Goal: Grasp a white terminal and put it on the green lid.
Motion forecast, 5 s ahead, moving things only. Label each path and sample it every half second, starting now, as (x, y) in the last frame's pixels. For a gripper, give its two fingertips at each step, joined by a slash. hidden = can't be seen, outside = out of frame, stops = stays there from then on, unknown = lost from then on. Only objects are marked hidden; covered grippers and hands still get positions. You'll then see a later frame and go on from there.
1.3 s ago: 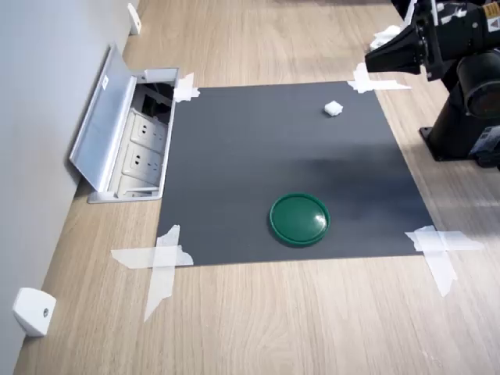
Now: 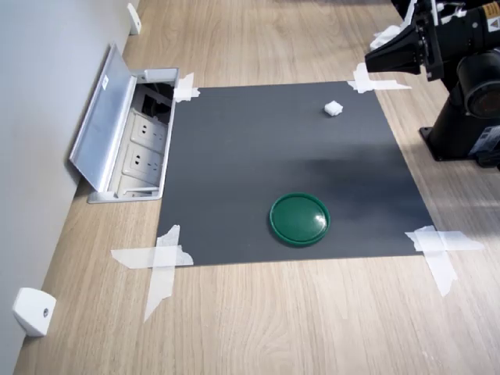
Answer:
gripper: (369, 66)/(369, 66) (369, 68)/(369, 68) (362, 55)/(362, 55) (331, 40)/(331, 40) (339, 64)/(339, 64) (348, 72)/(347, 71) (359, 86)/(334, 65) (347, 103)/(323, 82) (346, 112)/(322, 92) (346, 118)/(319, 100) (344, 119)/(318, 101)

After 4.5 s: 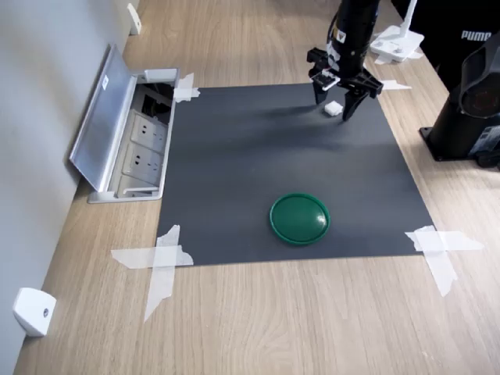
white terminal block: (334, 109) (334, 109) (333, 109) (320, 91) (306, 163) hidden hidden (296, 209) stops
gripper: (346, 118)/(319, 100) (344, 119)/(318, 101) (340, 114)/(328, 106) (327, 99)/(312, 90) (324, 170)/(304, 160) (302, 211)/(283, 202) (303, 215)/(284, 206) (317, 219)/(279, 204) (302, 95)/(283, 75) outside (375, 34)/(375, 34)

